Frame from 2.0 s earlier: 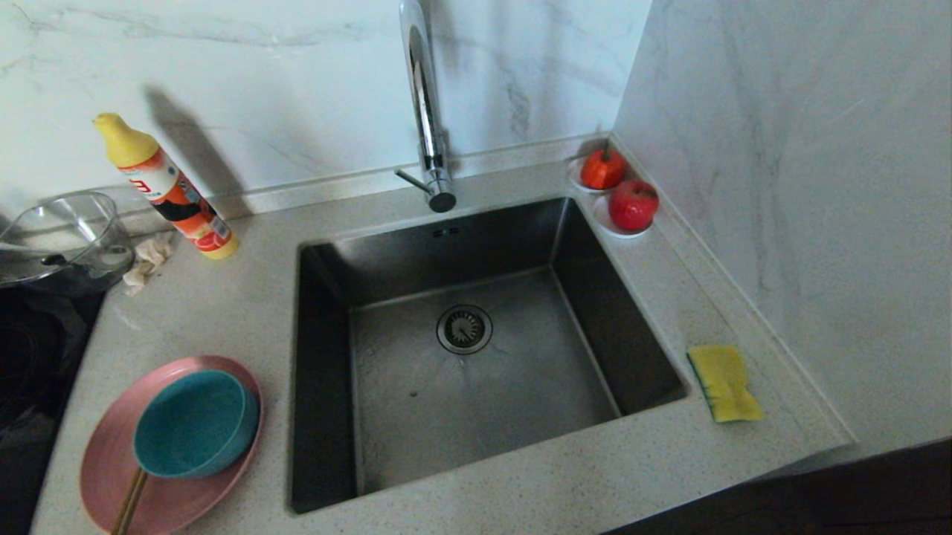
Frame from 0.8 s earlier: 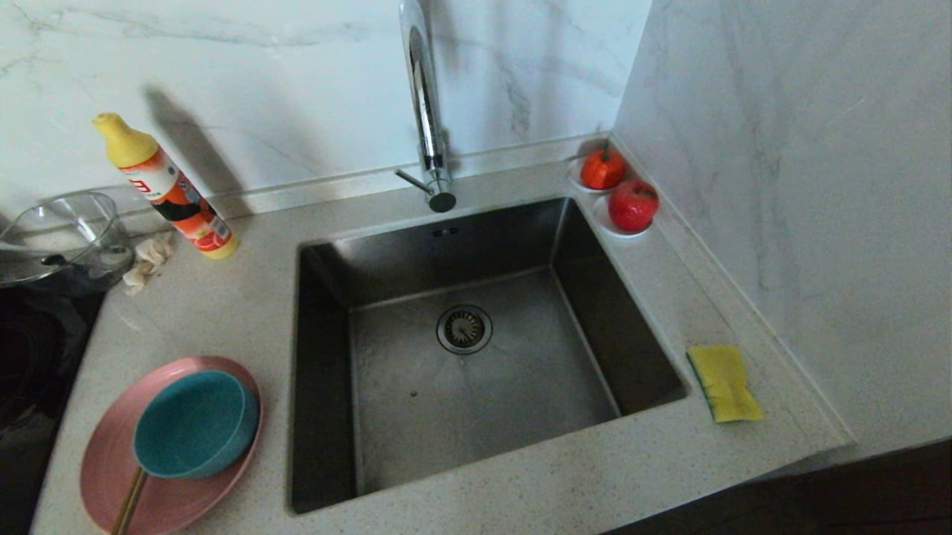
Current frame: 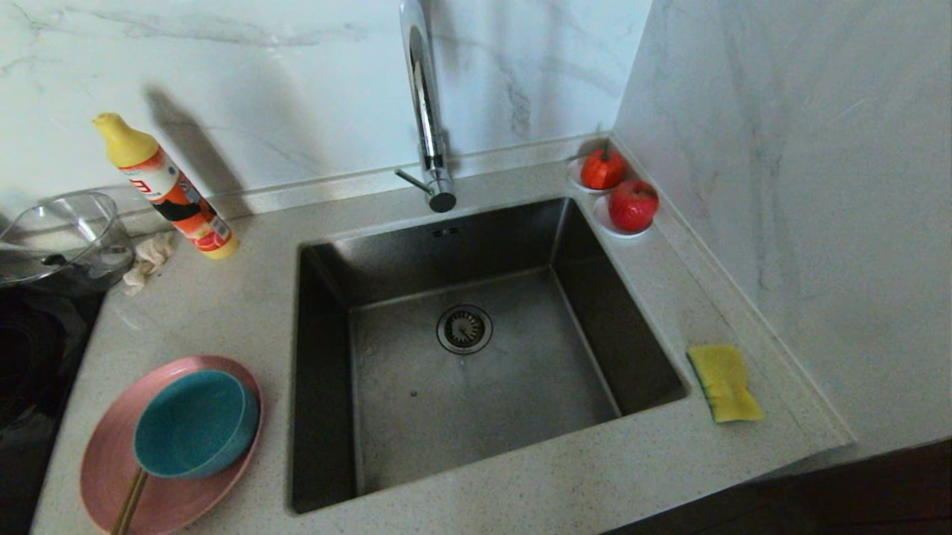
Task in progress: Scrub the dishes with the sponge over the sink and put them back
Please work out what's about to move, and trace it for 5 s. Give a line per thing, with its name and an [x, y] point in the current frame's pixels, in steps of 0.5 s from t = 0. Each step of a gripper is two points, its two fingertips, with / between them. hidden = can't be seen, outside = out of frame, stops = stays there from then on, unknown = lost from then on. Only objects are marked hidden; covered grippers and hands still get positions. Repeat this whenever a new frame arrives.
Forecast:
robot's left gripper: outside outside [115, 271]/[116, 271] [163, 245]/[164, 244] [169, 244]/[203, 235] [142, 232]/[209, 211] [130, 229]/[205, 203] [151, 218]/[223, 191] [163, 211]/[232, 185] [168, 205]/[234, 179] [174, 205]/[222, 185]

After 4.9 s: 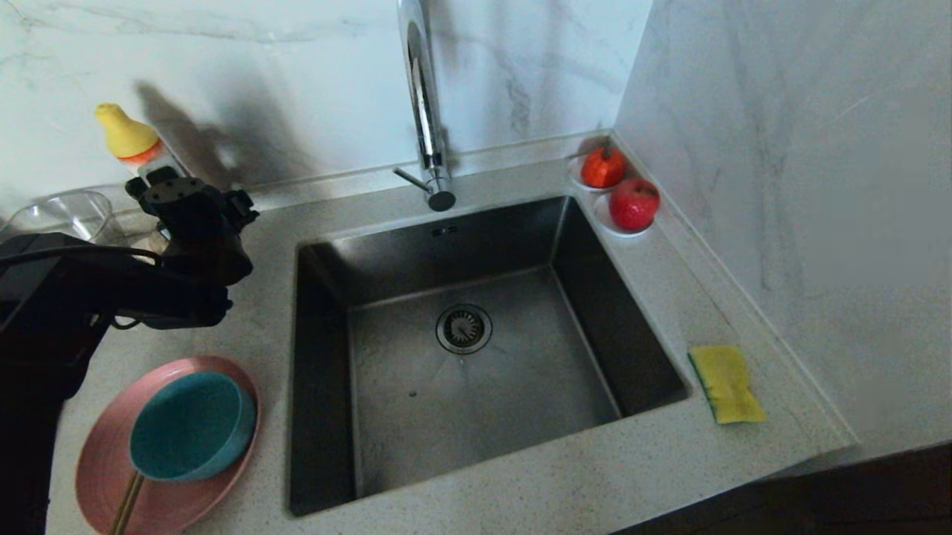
orange and yellow dish soap bottle: [173, 181] [184, 171] [178, 167] [137, 138] [137, 109] [137, 80] [167, 75] [260, 94] [404, 108] [576, 146] [667, 222]
robot's left gripper: [169, 210]/[230, 185] [183, 198]/[215, 186] [177, 197]/[209, 184] [136, 167]/[173, 152] [93, 94]/[142, 78] [120, 70]/[185, 65] [197, 92]/[268, 112] [288, 148]/[345, 185] [417, 176]/[467, 224] [508, 215]/[552, 268] [578, 268]/[615, 321]

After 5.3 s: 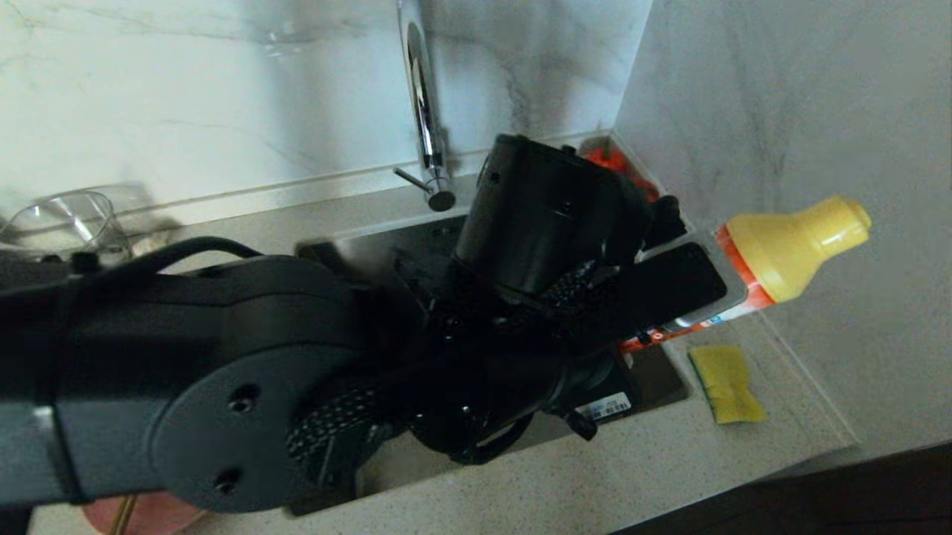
orange and yellow dish soap bottle: [689, 290] [692, 341] [689, 373] [682, 395] [668, 393] [650, 390] [645, 377] [639, 364] [636, 359] [621, 350] [622, 342]
robot's left gripper: [604, 299]/[631, 351] [617, 328]/[635, 378] [620, 356]/[634, 404] [624, 372]/[633, 419] [615, 362]/[623, 405] [595, 370]/[602, 409] [589, 350]/[595, 386] [593, 336]/[599, 370] [592, 334]/[594, 368] [579, 322]/[577, 355] [591, 299]/[588, 330]

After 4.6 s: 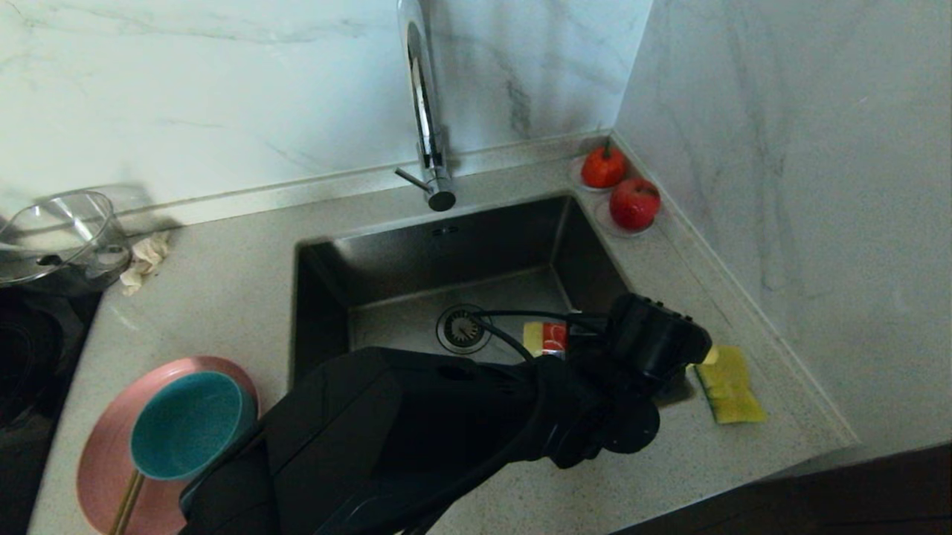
orange and yellow dish soap bottle: [617, 348] [624, 341] [629, 334] [631, 329] [632, 324] [634, 319] [637, 326] [633, 339] [636, 350] [642, 371] [638, 378]
robot's left gripper: [579, 317]/[578, 349] [592, 297]/[588, 329] [595, 296]/[589, 327] [597, 281]/[590, 311] [596, 286]/[588, 316] [601, 280]/[592, 309] [607, 281]/[599, 310] [596, 298]/[588, 327] [603, 303]/[594, 333] [609, 323]/[599, 353] [604, 334]/[592, 364]

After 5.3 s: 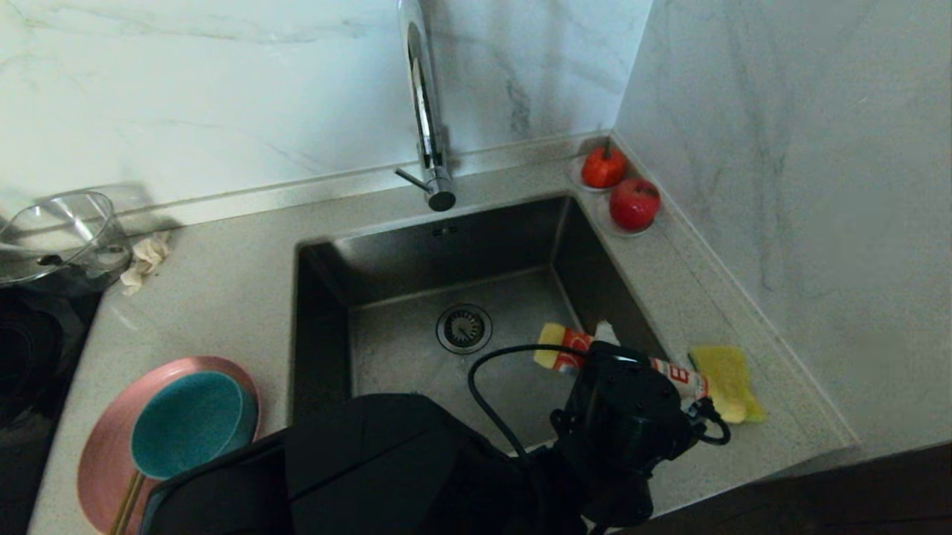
orange and yellow dish soap bottle: [638, 376] [641, 344] [634, 333] [629, 319] [634, 292] [638, 253] [640, 190] [566, 62] [424, 15] [307, 2] [104, 0]
yellow and green sponge: [724, 383] [724, 383] [724, 373] [719, 363] stops
robot's left gripper: [606, 327]/[594, 356] [608, 298]/[597, 327] [604, 290]/[593, 317] [599, 279]/[589, 307] [599, 254]/[593, 283] [596, 217]/[591, 251] [574, 149]/[575, 195] [450, 47]/[486, 106] outside outside outside

